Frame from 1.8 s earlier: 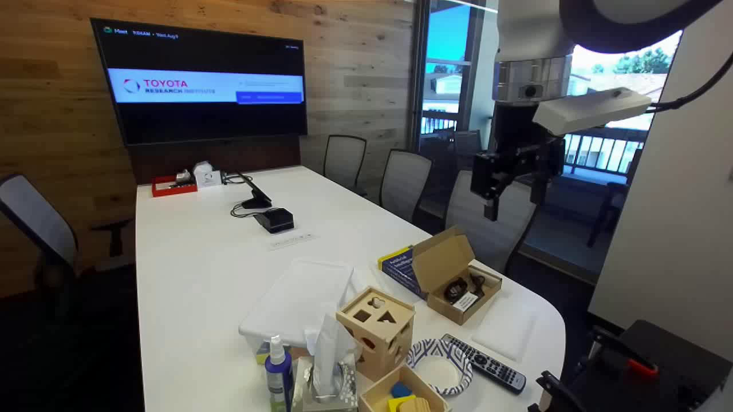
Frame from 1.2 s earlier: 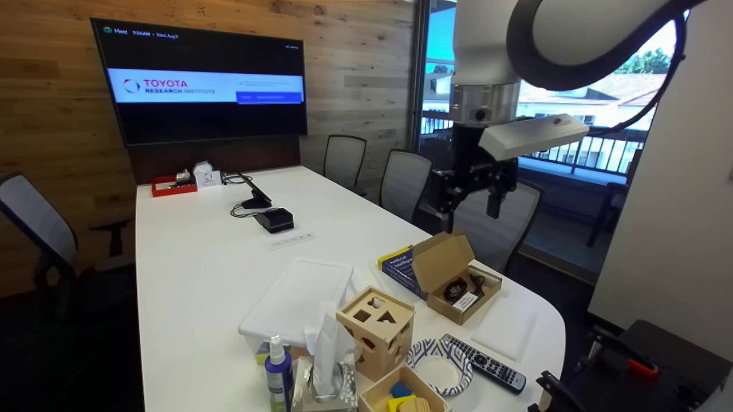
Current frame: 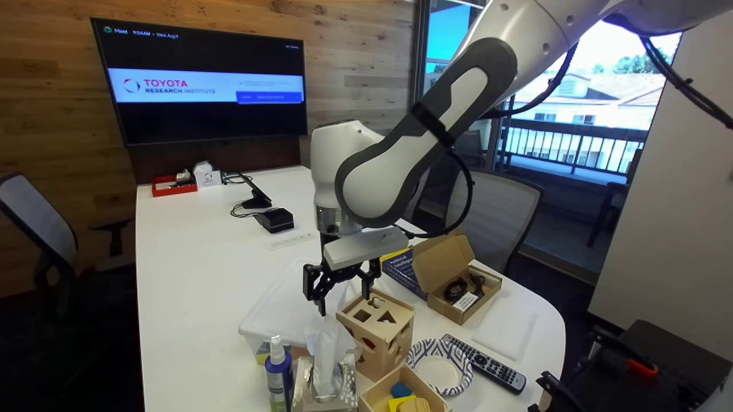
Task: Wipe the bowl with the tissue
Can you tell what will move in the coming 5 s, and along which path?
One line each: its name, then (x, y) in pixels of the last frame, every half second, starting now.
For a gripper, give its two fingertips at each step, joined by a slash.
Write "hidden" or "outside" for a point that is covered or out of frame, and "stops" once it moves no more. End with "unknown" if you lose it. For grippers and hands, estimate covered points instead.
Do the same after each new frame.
white tissue: (330, 349) (330, 349) (330, 351) (325, 352) (319, 334) (312, 311) (360, 321) (438, 356) (461, 374) (461, 378) (459, 385)
gripper: (363, 297)/(324, 311) (347, 318)/(307, 332) (340, 329)/(323, 335) (320, 334)/(320, 335) (305, 307)/(304, 307) (303, 256)/(303, 256) (370, 263)/(369, 263) (450, 309)/(450, 309) (477, 333)/(477, 333) (467, 336)/(466, 336) (453, 356)/(453, 356)

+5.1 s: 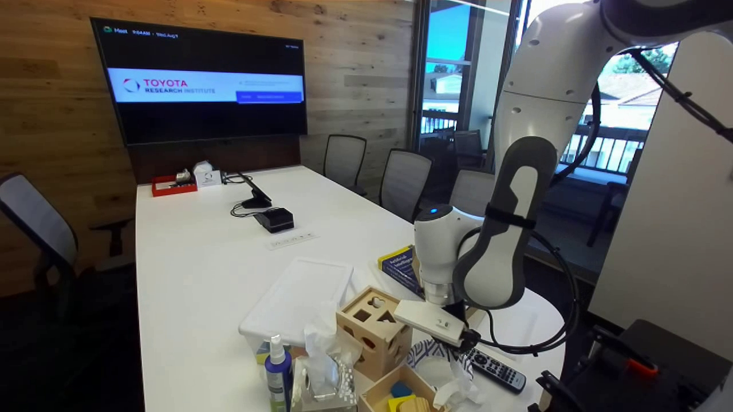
white tissue: (459, 386) (462, 391) (469, 392) (475, 393) (480, 392) (471, 382) (469, 384) (484, 382) (494, 383) (497, 391) (487, 381)
blue patterned paper bowl: (439, 367) (450, 374) (458, 378) (466, 383) (470, 385) (456, 374) (441, 375) (456, 383) (473, 388) (480, 389) (468, 381)
gripper: (452, 359)/(452, 359) (455, 377)/(454, 376) (470, 383)/(470, 383) (476, 373)/(476, 373) (462, 374)/(462, 374) (431, 367)/(430, 367) (417, 377)/(417, 377) (440, 392)/(440, 392) (464, 385)/(463, 384) (475, 378)/(474, 377) (463, 368)/(462, 368)

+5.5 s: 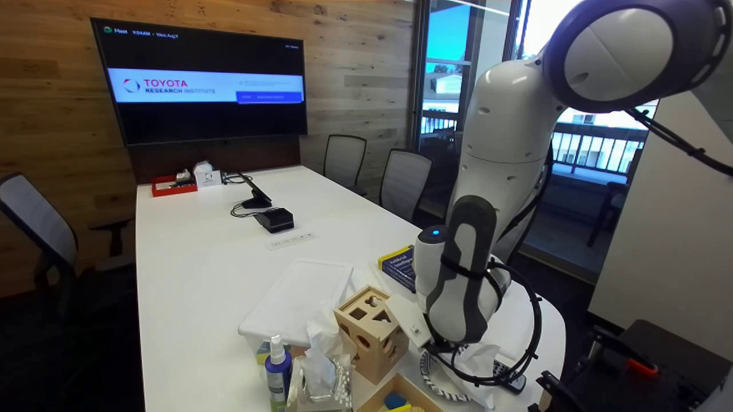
white tissue: (478, 370) (466, 371) (455, 372) (468, 372) (486, 373) (498, 374) (491, 379) (485, 383) (480, 388) (487, 387) (492, 373)
blue patterned paper bowl: (455, 373) (443, 374) (432, 374) (443, 376) (456, 379) (466, 381) (462, 382) (457, 383) (455, 384) (461, 385) (467, 384)
wooden shape sorter cube: (372, 332) (366, 335) (359, 338) stops
gripper: (437, 351)/(436, 350) (415, 357)/(415, 357) (422, 385)/(421, 385) (461, 395)/(461, 395) (477, 374)/(476, 374) (461, 361)/(461, 361) (436, 358)/(436, 357) (428, 374)/(427, 374) (452, 397)/(452, 397) (473, 396)/(473, 395) (468, 379)/(468, 379)

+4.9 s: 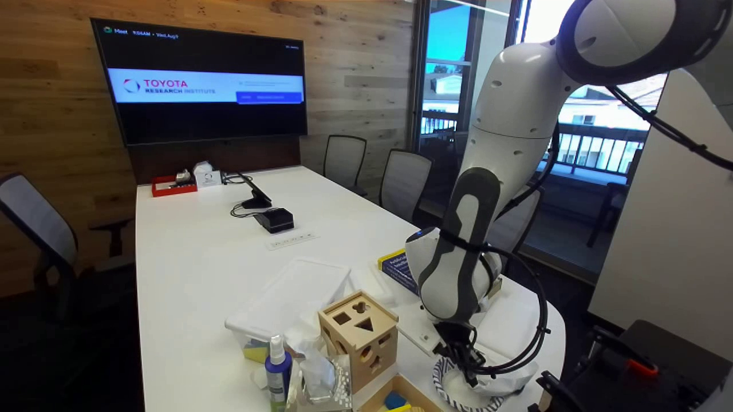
white tissue: (499, 379) (471, 357) (443, 335) (367, 307) (300, 307) (303, 321) (307, 327) (303, 336) (297, 342) (293, 338) (288, 334)
gripper: (472, 384)/(472, 383) (460, 365)/(460, 365) (437, 304)/(436, 304) (363, 243)/(362, 243) (301, 260)/(301, 259) (304, 294)/(303, 294) (336, 304)/(335, 304) (325, 324)/(325, 324) (322, 346)/(321, 346) (325, 342)/(313, 345) (328, 320)/(293, 328)

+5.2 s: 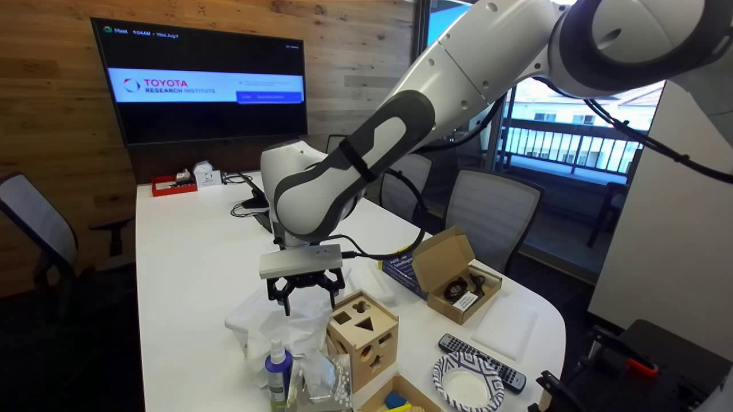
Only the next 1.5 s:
gripper: (330, 306)/(289, 313) (344, 274)/(302, 277) (379, 263)/(335, 262) (411, 267)/(366, 263)

